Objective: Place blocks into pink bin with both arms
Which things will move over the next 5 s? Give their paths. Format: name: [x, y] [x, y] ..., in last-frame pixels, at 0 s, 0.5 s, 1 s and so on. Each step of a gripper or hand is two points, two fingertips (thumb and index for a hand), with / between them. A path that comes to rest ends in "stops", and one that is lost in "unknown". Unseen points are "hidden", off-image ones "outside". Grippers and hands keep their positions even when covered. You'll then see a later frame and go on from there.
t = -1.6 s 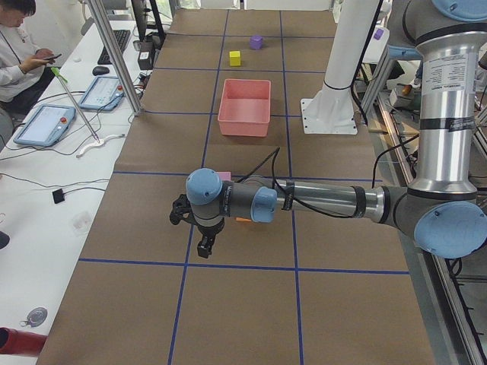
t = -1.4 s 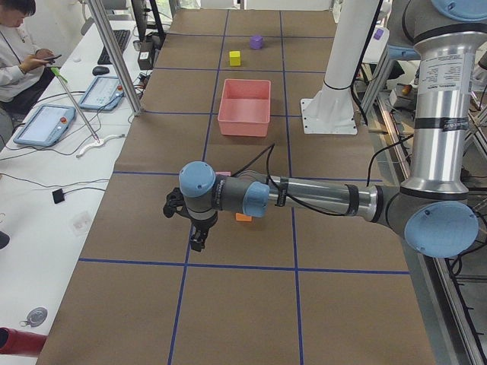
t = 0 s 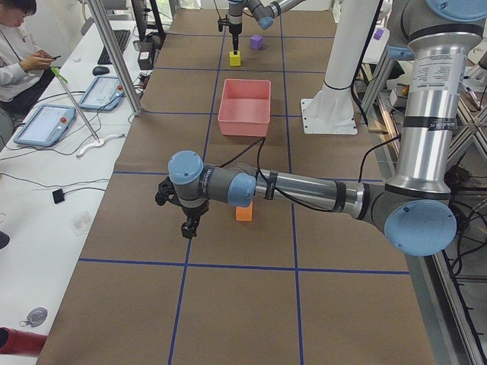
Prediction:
yellow block: [235, 59] [233, 59] [232, 60] [229, 63] [225, 69] [226, 80] [234, 99] [236, 103] [236, 103] [236, 103] hidden
pink block: hidden hidden hidden hidden hidden [223, 182] [223, 182] hidden hidden [223, 182] [225, 168]
robot's left gripper: [194, 235]/[205, 211] [194, 234]/[206, 211] [195, 234]/[206, 211] [195, 234]/[206, 211] [195, 237]/[206, 214] [195, 239]/[207, 216] [195, 235]/[206, 213] [196, 218]/[206, 197] [205, 195]/[209, 176] [216, 186]/[217, 168] [221, 187]/[222, 171]
robot's right gripper: [236, 54]/[235, 46] [237, 59]/[237, 50] [237, 62]/[236, 54] [230, 65]/[230, 60] [223, 71]/[224, 67] [227, 80]/[230, 76] [232, 88]/[236, 81] [229, 84]/[233, 76] [218, 63]/[220, 55] [219, 49]/[218, 41] [221, 48]/[220, 40]

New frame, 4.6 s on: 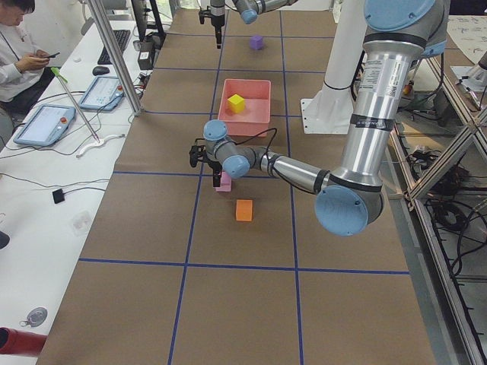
pink block: [223, 182] [226, 165] [229, 147] [234, 132] [241, 122] [249, 112] hidden hidden hidden hidden hidden
hand on the left: [40, 56]/[49, 60] [41, 57]/[48, 61] [41, 59]/[48, 62] [38, 61]/[44, 66] [28, 68]/[33, 74] [18, 74]/[21, 83] [13, 74]/[15, 83] [9, 73]/[11, 81] [8, 72]/[9, 80] [7, 72]/[9, 79] [10, 75]/[13, 83]
robot's left gripper: [217, 186]/[219, 168] [221, 188]/[223, 172] [226, 171]/[227, 160] [232, 127]/[231, 116] [247, 104]/[245, 95] [243, 105]/[241, 89] [228, 129]/[232, 113] [212, 159]/[222, 143] [212, 164]/[221, 147] stops
robot's right gripper: [219, 49]/[219, 40] [221, 48]/[220, 40] [223, 47]/[222, 38] [229, 39]/[227, 31] [240, 34]/[239, 26] [248, 31]/[248, 22] [249, 29]/[253, 22] [249, 31]/[256, 27] [251, 39]/[257, 33] [253, 43]/[259, 37] [252, 45]/[256, 41]

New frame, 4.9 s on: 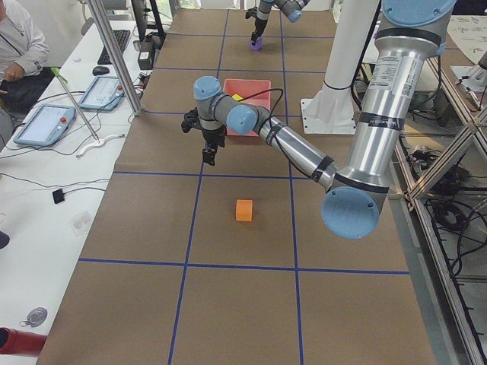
purple block: [256, 43] [243, 47] [232, 51] [236, 64] [250, 84] [258, 97] stops
hand on the left: [6, 71]/[8, 79] [20, 86]/[25, 93] [31, 93]/[35, 101] [42, 84]/[45, 91] [53, 66]/[58, 71] [57, 56]/[64, 60] [50, 57]/[58, 61] [44, 59]/[53, 62] [39, 60]/[48, 62] [36, 60]/[44, 60] [35, 60]/[42, 58]
hand on the right: outside [36, 72]/[39, 80] [44, 74]/[46, 81] [52, 69]/[55, 75] [57, 59]/[63, 63] [58, 53]/[65, 57] [54, 55]/[60, 60] [50, 56]/[54, 63] [45, 55]/[48, 61] [42, 53]/[43, 59] [41, 51]/[40, 57]
robot's left gripper: [212, 165]/[222, 148] [212, 166]/[222, 149] [212, 167]/[221, 150] [211, 169]/[220, 152] [211, 173]/[220, 156] [216, 189]/[225, 171] [228, 206]/[230, 187] [234, 218]/[234, 198] [241, 214]/[241, 195] [244, 216]/[246, 198] [241, 223]/[245, 206]
robot's right gripper: [253, 45]/[258, 40] [244, 47]/[248, 45] [227, 51]/[231, 49] [232, 67]/[237, 64] [244, 80]/[250, 73] [243, 73]/[248, 64] [228, 52]/[231, 44] [223, 35]/[223, 26] [224, 27]/[223, 18] stops

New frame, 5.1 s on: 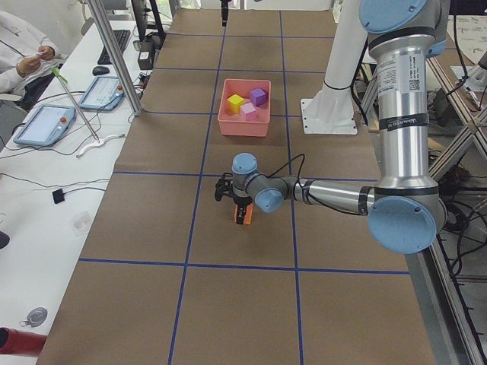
orange block: [243, 213] [245, 196] [243, 162] [238, 121] [245, 121] [251, 120] stops
hand on the left: [34, 59]/[41, 58] [27, 50]/[28, 46] [21, 42]/[19, 36] stops
hand on the right: [40, 50]/[39, 56] [34, 44]/[31, 48] [28, 37]/[24, 39] [25, 32]/[20, 32] stops
robot's left gripper: [240, 224]/[244, 207] [243, 212]/[246, 199] [237, 171]/[239, 158] [239, 125]/[239, 114] [249, 114]/[248, 104] [250, 115]/[250, 102] [246, 128]/[248, 114] [230, 154]/[236, 139] [207, 181]/[219, 164] [190, 225]/[205, 203] [202, 259]/[215, 234]
robot's right gripper: [225, 26]/[224, 18] [224, 26]/[224, 18] [227, 27]/[226, 18] [229, 26]/[228, 17] [230, 24]/[228, 16] [230, 24]/[228, 15] [231, 19]/[229, 10] [242, 7]/outside [248, 7]/[245, 0] stops

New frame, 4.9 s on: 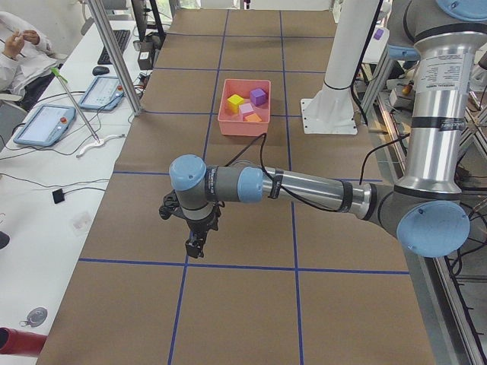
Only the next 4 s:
hand on the right: [26, 34]/[21, 36] [27, 35]/[21, 36] [28, 35]/[22, 36] [29, 35]/[24, 37] [30, 35]/[26, 38] [32, 36]/[28, 40] stops

